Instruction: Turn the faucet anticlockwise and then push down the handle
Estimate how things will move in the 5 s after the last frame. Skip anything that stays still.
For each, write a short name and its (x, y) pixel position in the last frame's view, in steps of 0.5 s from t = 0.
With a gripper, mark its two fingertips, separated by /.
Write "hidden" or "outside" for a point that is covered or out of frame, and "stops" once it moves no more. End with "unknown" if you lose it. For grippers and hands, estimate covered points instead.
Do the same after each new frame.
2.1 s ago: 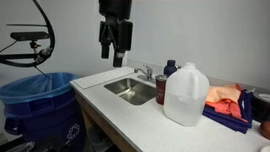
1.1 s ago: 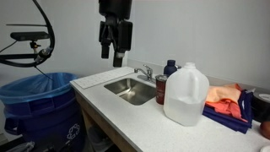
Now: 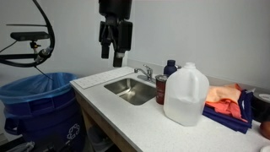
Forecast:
gripper: (117, 66)/(106, 59) (117, 67)/(106, 60) (134, 55)/(120, 51) (149, 47)/(134, 46) (150, 47)/(135, 46) (148, 48)/(134, 46) (136, 51)/(124, 48) (134, 51)/(122, 48) (133, 56)/(123, 53) (133, 56)/(123, 53) (136, 59)/(126, 56)

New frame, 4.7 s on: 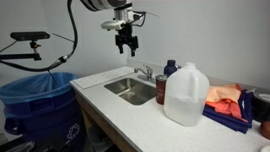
chrome faucet spout: (141, 72) (141, 72) (141, 72) (141, 72) (141, 72) (142, 72) (146, 73) (151, 73) (155, 74) (157, 73) (158, 73)
gripper: (133, 56)/(123, 54) (137, 60)/(127, 57) (136, 62)/(127, 59) (133, 66)/(123, 63) (134, 71)/(125, 68) (137, 71)/(128, 68) (142, 72)/(133, 70) (149, 74)/(140, 71) (154, 74)/(145, 71) (157, 73)/(148, 71) (160, 73)/(151, 70)

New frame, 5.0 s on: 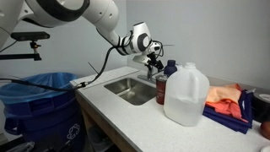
gripper: (160, 73)/(151, 70) (160, 73)/(152, 70) (159, 72)/(150, 70) (155, 60)/(147, 58) (152, 56)/(144, 53) (151, 59)/(143, 56) (150, 62)/(142, 59) (151, 64)/(143, 61) (147, 68)/(140, 65) (145, 73)/(138, 69) (147, 69)/(140, 66)

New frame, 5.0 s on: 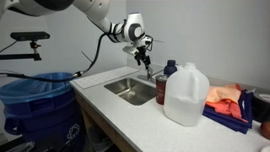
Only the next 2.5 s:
gripper: (147, 69)/(140, 66) (147, 59)/(139, 56) (150, 50)/(141, 48) (148, 50)/(137, 48) (146, 50)/(134, 48) (145, 50)/(134, 48)

